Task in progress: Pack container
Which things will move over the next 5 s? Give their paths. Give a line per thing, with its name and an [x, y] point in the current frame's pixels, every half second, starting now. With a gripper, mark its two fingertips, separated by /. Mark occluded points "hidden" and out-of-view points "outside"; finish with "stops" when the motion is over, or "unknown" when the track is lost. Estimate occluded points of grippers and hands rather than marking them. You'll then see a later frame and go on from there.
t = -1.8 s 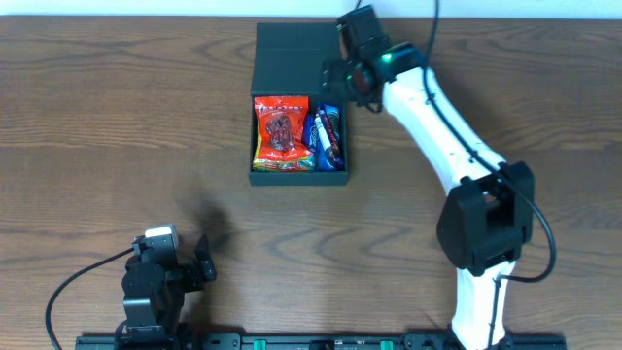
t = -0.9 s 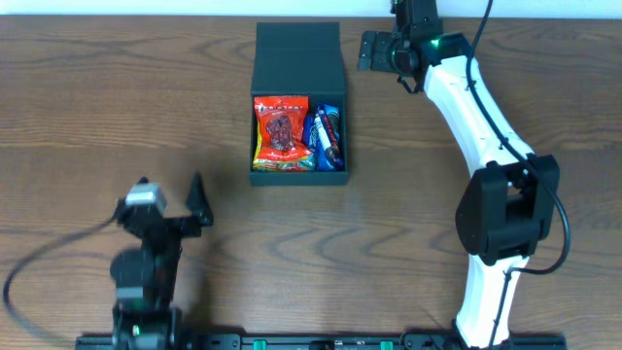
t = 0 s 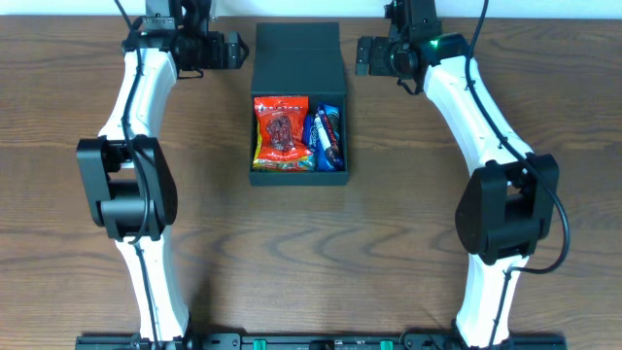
dark green box with hinged lid: [298, 105] [298, 105] [298, 105] [298, 100] [297, 95] [297, 99] [299, 138] stops
left gripper: [240, 36]/[243, 60] [234, 55]/[234, 62] [243, 74]/[241, 80] [242, 67]/[240, 74] [240, 61]/[240, 68] [239, 58]/[239, 65] [241, 69]/[239, 75] [274, 115]/[271, 119] [295, 144]/[290, 146] [295, 147]/[290, 149] [295, 149]/[289, 152]
right gripper: [360, 39]/[356, 73] [361, 68]/[359, 93] [362, 84]/[363, 90] [358, 70]/[358, 82] [355, 57]/[354, 73] [353, 50]/[352, 68] [358, 68]/[359, 75] [405, 56]/[412, 79] [393, 99]/[404, 130] [311, 200]/[322, 227] [307, 196]/[315, 222]

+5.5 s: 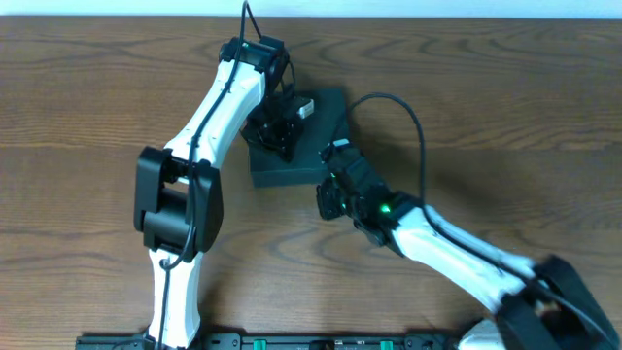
left gripper: [292, 157]/[287, 160] [245, 199]/[229, 226] [263, 261]/[249, 297] [246, 251]/[237, 289] [208, 228]/[211, 254] [217, 231]/[218, 251] stops
right gripper: [318, 189]/[323, 216] [390, 235]/[399, 287] [366, 256]/[374, 290] [368, 262]/[375, 293] [368, 263]/[375, 294] [368, 263]/[375, 294] [370, 263]/[377, 293] [378, 258]/[384, 291] [385, 253]/[391, 289] [392, 249]/[397, 288] [392, 249]/[397, 288]

